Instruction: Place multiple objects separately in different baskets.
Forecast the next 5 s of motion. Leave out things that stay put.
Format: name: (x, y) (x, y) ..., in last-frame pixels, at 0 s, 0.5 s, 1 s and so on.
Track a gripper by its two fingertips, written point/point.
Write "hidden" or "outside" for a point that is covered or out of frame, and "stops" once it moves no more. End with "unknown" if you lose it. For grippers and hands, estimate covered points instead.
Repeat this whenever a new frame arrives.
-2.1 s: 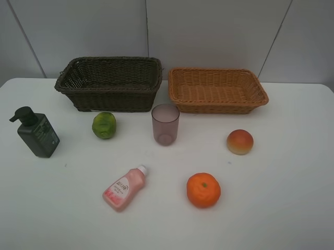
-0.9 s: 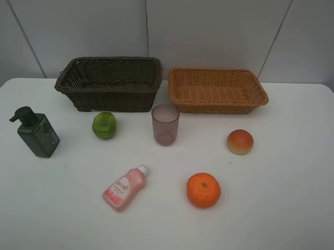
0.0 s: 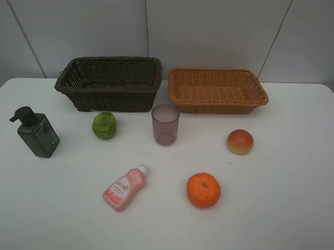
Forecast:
right gripper: outside outside (254, 135)/(293, 131) (236, 131)/(273, 125) (233, 129)/(269, 126) (230, 132)/(266, 133) (224, 136)/(260, 139) (223, 143)/(258, 146) (228, 146)/(255, 145) stops

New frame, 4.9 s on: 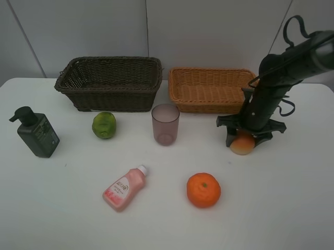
red-yellow peach: (242, 143) (252, 131) (248, 95) (235, 75) (224, 82) (222, 89) (222, 92) stops
right gripper: (228, 146)/(255, 145) (235, 137)/(265, 134) (232, 101)/(261, 97) (222, 80)/(247, 76) (213, 87)/(235, 84) (209, 90)/(238, 87) (207, 103)/(238, 93) (210, 148)/(227, 129) (213, 196)/(215, 168) (207, 205)/(212, 176) (204, 207)/(210, 179)

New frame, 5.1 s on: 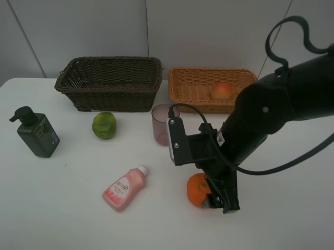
orange: (204, 190) (204, 191) (204, 192) (203, 191) (203, 189) (202, 176) (200, 118) (201, 82) (198, 80) (196, 80) (192, 81)
right gripper: (204, 207)/(210, 179) (205, 214)/(210, 184) (203, 214)/(208, 185) (202, 210)/(207, 185) (202, 208)/(207, 183) (199, 193)/(207, 170) (187, 129)/(211, 111) (185, 89)/(215, 77) (183, 85)/(212, 77) (182, 83)/(209, 77) (180, 82)/(209, 76)

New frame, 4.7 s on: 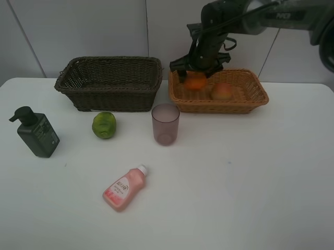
orange: (195, 80) (190, 82) (184, 83) (183, 84) (183, 84) hidden hidden (183, 84) stops
right gripper: (181, 82)/(207, 78) (180, 82)/(210, 76) (179, 81)/(213, 73) (168, 97)/(206, 87) (153, 115)/(195, 104) (138, 129)/(182, 113) (152, 141)/(197, 125) (213, 131)/(261, 126) outside outside outside

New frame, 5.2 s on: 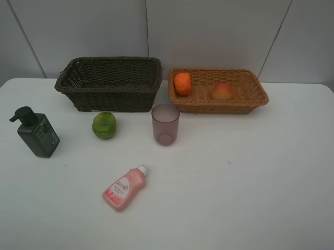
left gripper: outside outside outside outside outside outside outside outside (29, 117)/(1, 104) (50, 105)/(5, 93) (39, 107)/(1, 99)

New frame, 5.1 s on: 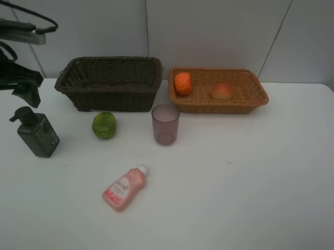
dark green pump bottle: (37, 133) (37, 133) (37, 133) (39, 132) (47, 111) (58, 78) (71, 55) (94, 65) (117, 75) (124, 78) (125, 78)
left gripper: (37, 107)/(0, 101) (51, 125)/(15, 120) (57, 133)/(23, 129) (53, 133)/(28, 130) (58, 111)/(35, 107) (68, 76)/(44, 72) (80, 53)/(56, 49) (103, 66)/(83, 63) (126, 79)/(109, 78) (133, 78)/(115, 76) (133, 70)/(111, 66)

